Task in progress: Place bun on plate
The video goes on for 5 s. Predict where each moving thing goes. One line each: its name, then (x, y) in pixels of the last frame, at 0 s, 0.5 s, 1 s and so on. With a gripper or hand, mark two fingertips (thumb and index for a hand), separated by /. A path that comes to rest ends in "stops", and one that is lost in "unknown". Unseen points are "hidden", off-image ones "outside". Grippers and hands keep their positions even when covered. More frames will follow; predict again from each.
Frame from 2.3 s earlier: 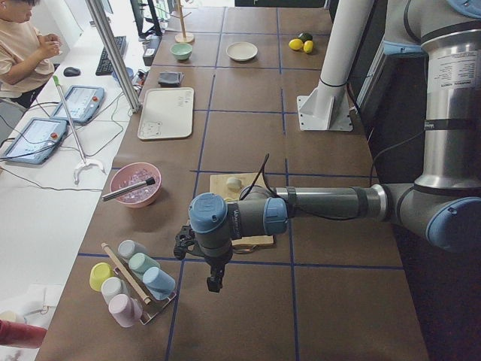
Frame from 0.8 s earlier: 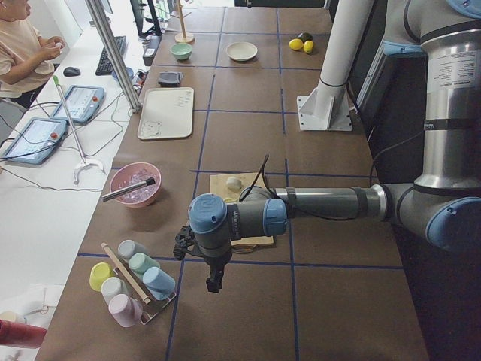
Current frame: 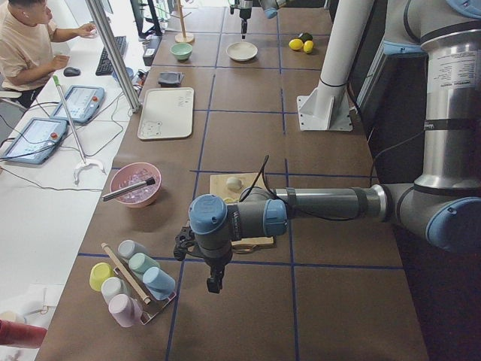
cream round plate: (242, 51) (241, 53) (240, 54) (236, 62) (232, 71) (233, 82) (236, 94) (239, 105) (240, 109) stops
robot's right gripper: (243, 40)/(242, 35) (242, 47)/(242, 41) (240, 50)/(240, 49) (238, 50)/(238, 49) (229, 61)/(229, 60) (232, 85)/(231, 85) (238, 98)/(238, 98) (240, 101)/(240, 99) (235, 93)/(236, 87) (242, 65)/(240, 56) (244, 32)/(239, 24)

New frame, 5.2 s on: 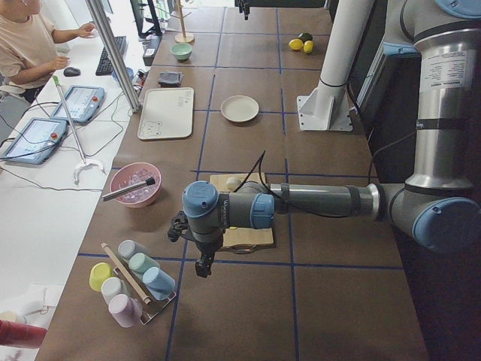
small white bun: (234, 183) (234, 183) (234, 183) (234, 183) (234, 183) (234, 183) (235, 183) (237, 167) (239, 133) (242, 108) (243, 109)
hand on the left: (65, 57)/(70, 59) (65, 57)/(70, 59) (65, 57)/(70, 59) (65, 57)/(70, 59) (65, 57)/(70, 59) (65, 56)/(70, 58) (68, 50)/(73, 52) (70, 46)/(75, 49) stops
hand on the right: (92, 33)/(96, 27) (92, 33)/(96, 27) (92, 33)/(96, 27) (92, 32)/(96, 26) (92, 32)/(95, 26) (90, 33)/(93, 28) (78, 39)/(83, 39) (72, 42)/(77, 45) stops
robot's left gripper: (209, 273)/(220, 247) (198, 259)/(208, 234) (200, 222)/(209, 200) (212, 193)/(218, 174) (222, 188)/(228, 171) (228, 192)/(233, 176) (233, 188)/(236, 180) (234, 176)/(235, 173) (238, 136)/(238, 133) (240, 108)/(240, 106) (242, 111)/(242, 107)
robot's right gripper: (246, 22)/(241, 15) (251, 10)/(247, 4) stops

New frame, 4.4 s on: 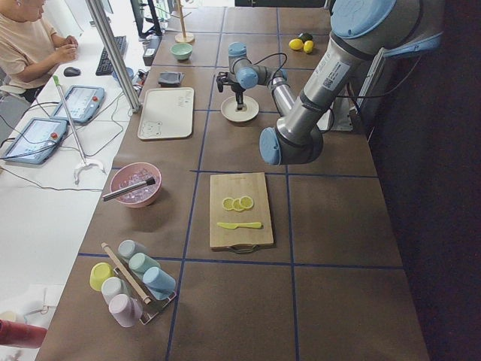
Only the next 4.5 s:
robot's left gripper: (240, 110)/(240, 108) (241, 110)/(241, 107) (244, 112)/(243, 107) (242, 113)/(241, 101) (242, 135)/(245, 122) (235, 177)/(241, 161) (224, 236)/(230, 213) (231, 277)/(236, 250) (237, 281)/(240, 253) (238, 281)/(241, 253)

